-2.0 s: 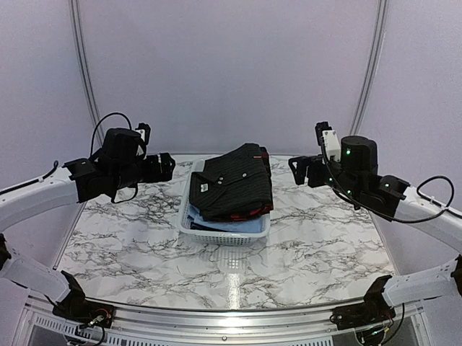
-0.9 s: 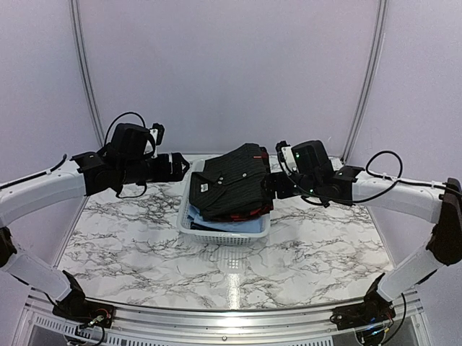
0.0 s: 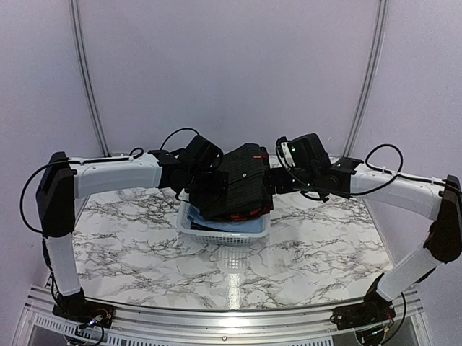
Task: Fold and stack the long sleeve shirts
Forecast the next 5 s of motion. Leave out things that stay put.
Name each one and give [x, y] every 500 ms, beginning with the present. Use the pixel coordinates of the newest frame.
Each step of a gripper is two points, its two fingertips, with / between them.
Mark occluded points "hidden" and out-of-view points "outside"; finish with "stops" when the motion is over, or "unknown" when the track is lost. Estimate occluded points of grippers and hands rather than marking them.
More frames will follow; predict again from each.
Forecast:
black pinstriped shirt: [234, 184] [235, 184] [180, 147] [107, 162] [130, 212] [136, 229] stops
white plastic laundry basket: [225, 203] [225, 203] [225, 203] [225, 203] [225, 203] [252, 203] [290, 202] [315, 202] [321, 201] [335, 199] [348, 195]
red and black plaid shirt: [240, 186] [240, 186] [240, 186] [240, 186] [240, 186] [263, 184] [294, 181] [320, 182] [323, 181] [336, 179] [352, 176]
light blue shirt: [225, 201] [225, 201] [225, 201] [225, 201] [225, 201] [251, 200] [289, 198] [315, 198] [319, 198] [335, 194] [351, 189]
robot's left gripper: [203, 185]/[227, 186] [220, 185]/[220, 185] [172, 106]/[172, 106] [88, 41]/[89, 41] [142, 129]/[143, 129] [146, 163]/[170, 160] [161, 183]/[187, 180] [167, 184]/[193, 181] [163, 180]/[189, 176] [156, 187]/[182, 183] [150, 191]/[176, 186]
robot's right gripper: [263, 180]/[287, 177] [266, 184]/[290, 181] [265, 184]/[290, 180] [261, 183]/[285, 180] [234, 180]/[258, 176] [219, 203]/[241, 201] [270, 193]/[291, 197] [290, 191]/[314, 194] [232, 202]/[256, 199] [272, 202]/[294, 204] [286, 197]/[308, 200]

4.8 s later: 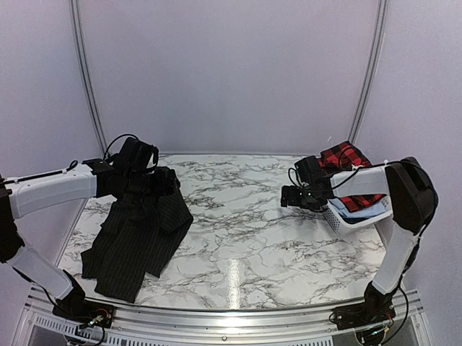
black pinstriped shirt: [137, 231] [137, 231] [137, 231] [141, 230] [177, 221] [176, 224] [175, 226] [174, 228] [175, 228] [176, 227] [179, 226]
red and black plaid shirt: [351, 177] [355, 174] [358, 172] stops
robot's left gripper: [153, 189]/[179, 185] [145, 196]/[171, 191] [133, 211]/[157, 205] [167, 203]/[167, 203] [236, 172]/[244, 169] [196, 181]/[213, 175] [154, 235]/[174, 233] [148, 252]/[169, 251] [163, 253]/[169, 253] [188, 224]/[188, 224] [241, 208]/[241, 208]
robot's right gripper: [282, 200]/[305, 203] [290, 183]/[311, 187] [258, 181]/[279, 181] [237, 200]/[260, 195] [252, 186]/[277, 183] [243, 204]/[268, 198] [207, 241]/[229, 225] [209, 238]/[231, 222] [211, 239]/[234, 223] [216, 233]/[240, 217] [253, 217]/[281, 208]

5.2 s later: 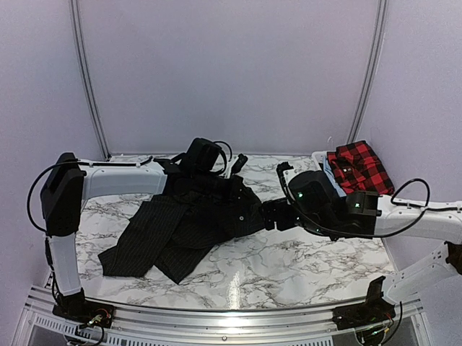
black pinstriped shirt: [182, 225] [183, 224] [185, 224] [185, 225] [185, 225] [185, 225] [185, 225] [188, 222] [190, 217] [193, 210] [198, 197]
robot's left gripper: [254, 201]/[254, 201] [264, 190]/[264, 190] [271, 196]/[278, 194] [222, 177]/[240, 171] [174, 195]/[195, 188] [164, 201]/[186, 195] [170, 197]/[188, 193] [181, 191]/[188, 189] [193, 173]/[193, 173] [202, 154]/[202, 154] [205, 128]/[205, 128]
robot's right gripper: [259, 209]/[288, 202] [255, 203]/[284, 191] [256, 199]/[285, 188] [245, 206]/[273, 195] [242, 212]/[268, 206] [219, 214]/[244, 206] [236, 212]/[242, 211] [251, 208]/[251, 208] [264, 195]/[264, 195] [266, 196]/[266, 196] [273, 192]/[273, 192]

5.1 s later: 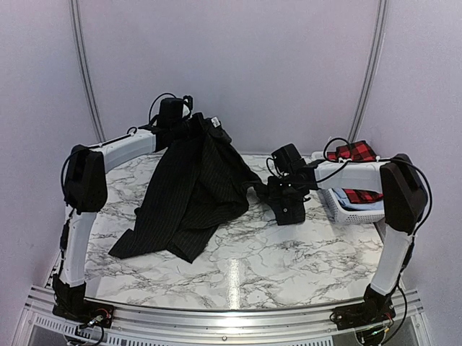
black pinstriped shirt: [199, 195] [204, 199] [204, 199] [204, 199] [204, 199] [207, 198] [210, 197] [216, 199] [226, 205] [228, 211] [224, 212]
robot's left gripper: [207, 125]/[208, 125] [175, 156]/[192, 149] [129, 189]/[149, 180] [124, 227]/[137, 220] [130, 237]/[143, 231] [135, 240]/[140, 238] [135, 224]/[135, 224] [124, 169]/[124, 169] [112, 142]/[112, 142] [114, 108]/[114, 108] [114, 123]/[132, 114]
robot's right gripper: [275, 191]/[275, 191] [276, 183]/[289, 183] [242, 199]/[263, 194] [199, 215]/[219, 205] [175, 243]/[193, 230] [180, 242]/[191, 234] [205, 238]/[205, 238] [235, 232]/[235, 232] [258, 241]/[258, 241] [272, 254]/[272, 254] [267, 254]/[271, 252]

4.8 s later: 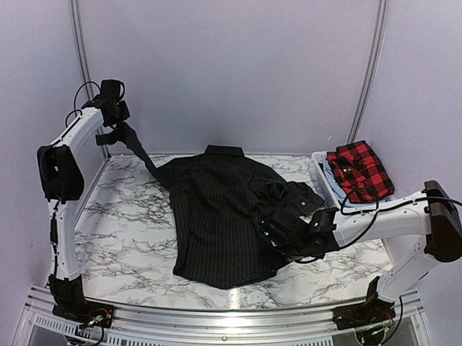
black pinstriped shirt: [226, 212] [222, 213] [222, 213] [222, 213] [222, 213] [222, 213] [218, 216] [210, 221] [205, 224] [201, 225] [199, 226]
robot's left gripper: [115, 117]/[121, 114] [133, 143]/[156, 137] [152, 163]/[177, 158] [144, 197]/[168, 192] [156, 226]/[179, 222] [172, 248]/[187, 247] [151, 263]/[151, 263] [138, 266]/[138, 266] [117, 253]/[117, 253] [103, 240]/[125, 232] [168, 221]/[193, 220]
robot's right gripper: [271, 256]/[271, 256] [250, 244]/[272, 234] [241, 222]/[271, 213] [253, 220]/[283, 212] [253, 224]/[280, 216] [251, 228]/[276, 220] [248, 247]/[269, 237] [254, 264]/[257, 263] [265, 277]/[270, 273] [281, 217]/[299, 215] [294, 203]/[308, 203]

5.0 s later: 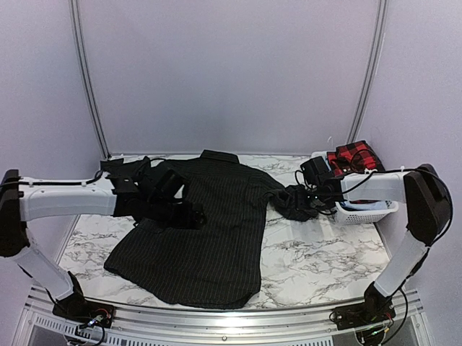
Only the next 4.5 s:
black pinstriped shirt: [199, 226] [199, 226] [197, 227] [191, 228] [188, 228] [188, 228] [187, 228] stops
robot's left gripper: [181, 221]/[206, 221] [209, 245]/[232, 247] [205, 252]/[228, 254] [185, 253]/[208, 254] [183, 252]/[206, 253] [182, 252]/[205, 253] [181, 252]/[205, 254] [188, 223]/[211, 225] [190, 222]/[214, 224] [220, 218]/[244, 224]
robot's right gripper: [296, 203]/[310, 203] [298, 211]/[312, 210] [307, 210]/[321, 210] [307, 210]/[322, 210] [298, 198]/[312, 198] [305, 205]/[310, 205] [313, 190]/[313, 190] [271, 172]/[271, 172] [230, 213]/[240, 203] [276, 201]/[289, 199]

